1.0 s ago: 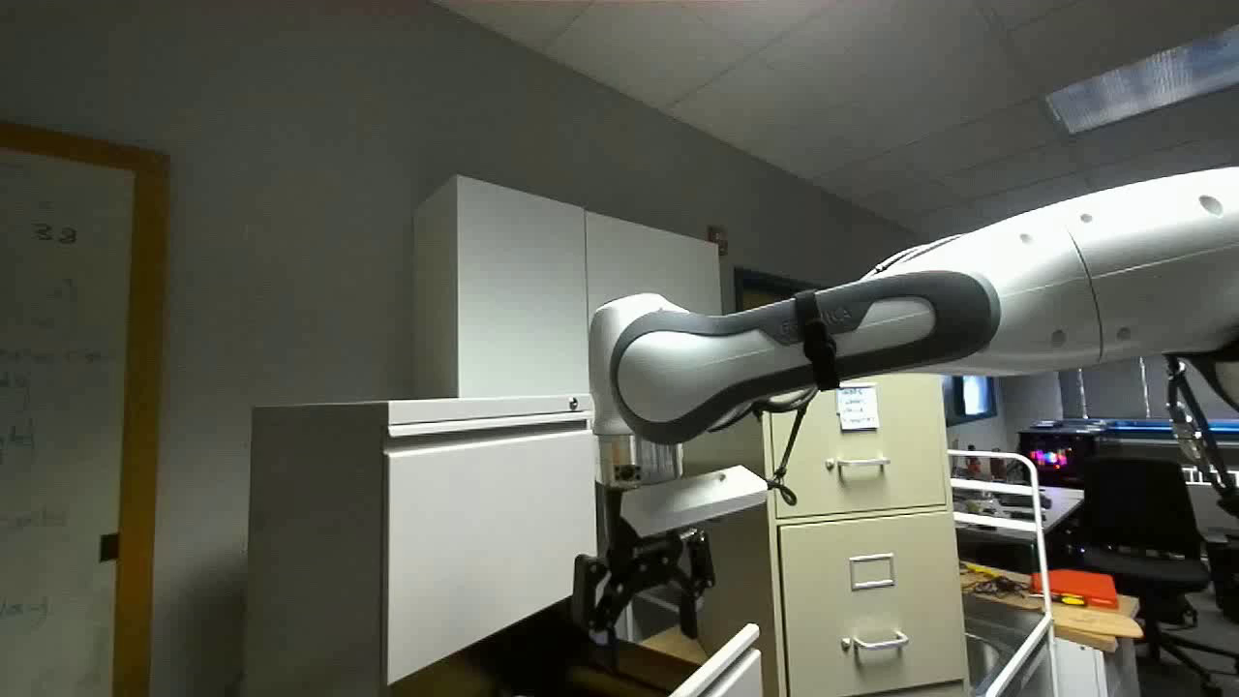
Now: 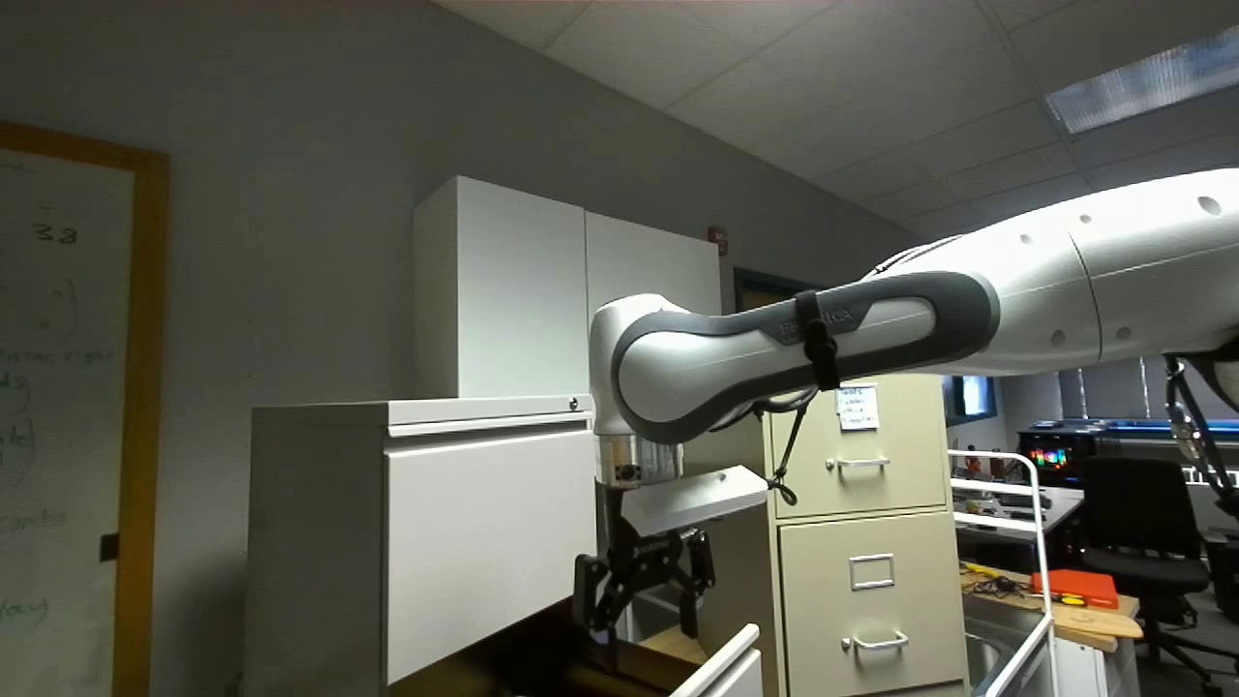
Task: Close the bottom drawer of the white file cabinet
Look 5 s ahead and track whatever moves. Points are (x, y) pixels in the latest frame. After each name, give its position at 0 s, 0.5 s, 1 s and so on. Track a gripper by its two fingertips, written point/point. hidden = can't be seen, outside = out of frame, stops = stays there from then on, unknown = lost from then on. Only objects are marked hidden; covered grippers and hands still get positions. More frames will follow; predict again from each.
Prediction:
white file cabinet drawer: (623, 674) (623, 674) (623, 674) (623, 674) (622, 674) (616, 673) (600, 671) (587, 670) stops
gripper: (688, 630)/(616, 657) (702, 626)/(632, 653) (750, 643)/(679, 665) outside outside (720, 683)/(718, 682) (694, 675)/(693, 674) (593, 581)/(592, 581) (562, 560)/(562, 560) (617, 565)/(616, 565) (694, 613)/(693, 613)

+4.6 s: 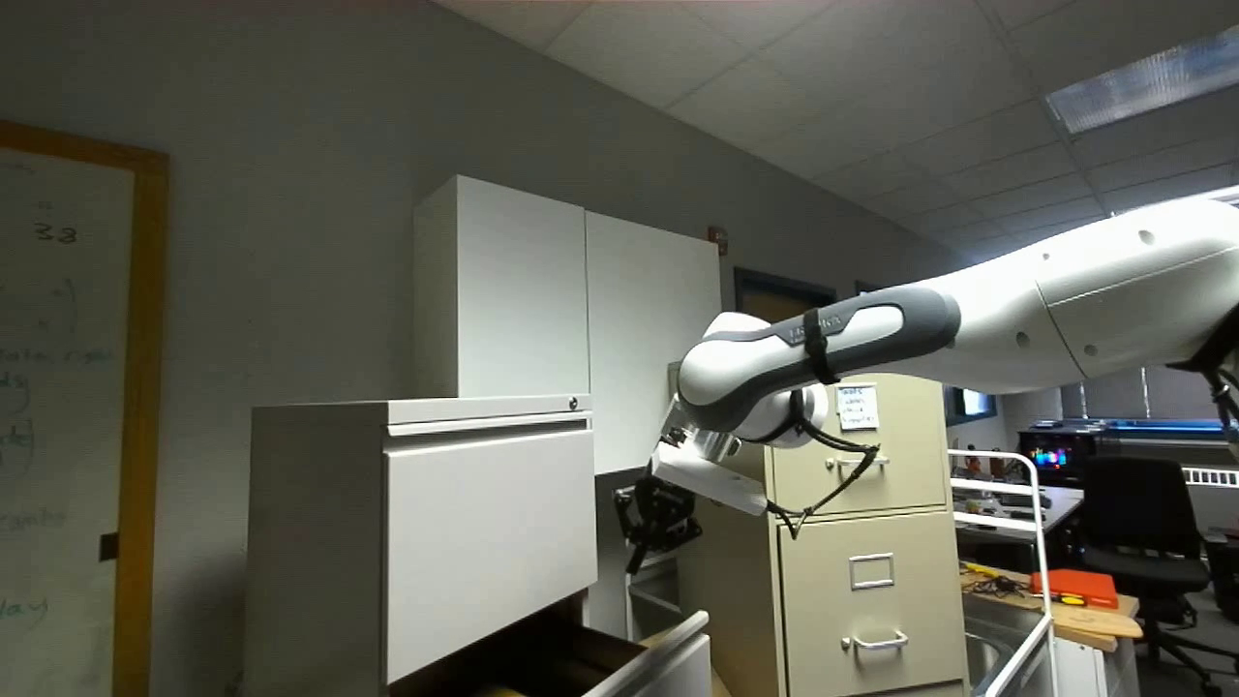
white file cabinet drawer: (587, 670) (587, 670) (587, 670) (586, 670) (580, 669) (564, 667) (549, 666) (538, 664) stops
gripper: (630, 569)/(629, 569) (706, 626)/(706, 626) outside outside (635, 694)/(635, 694) (606, 682)/(605, 682) (574, 657)/(573, 657) (540, 547)/(540, 547) (550, 552)/(550, 551) (619, 609)/(618, 609) (599, 636)/(598, 636)

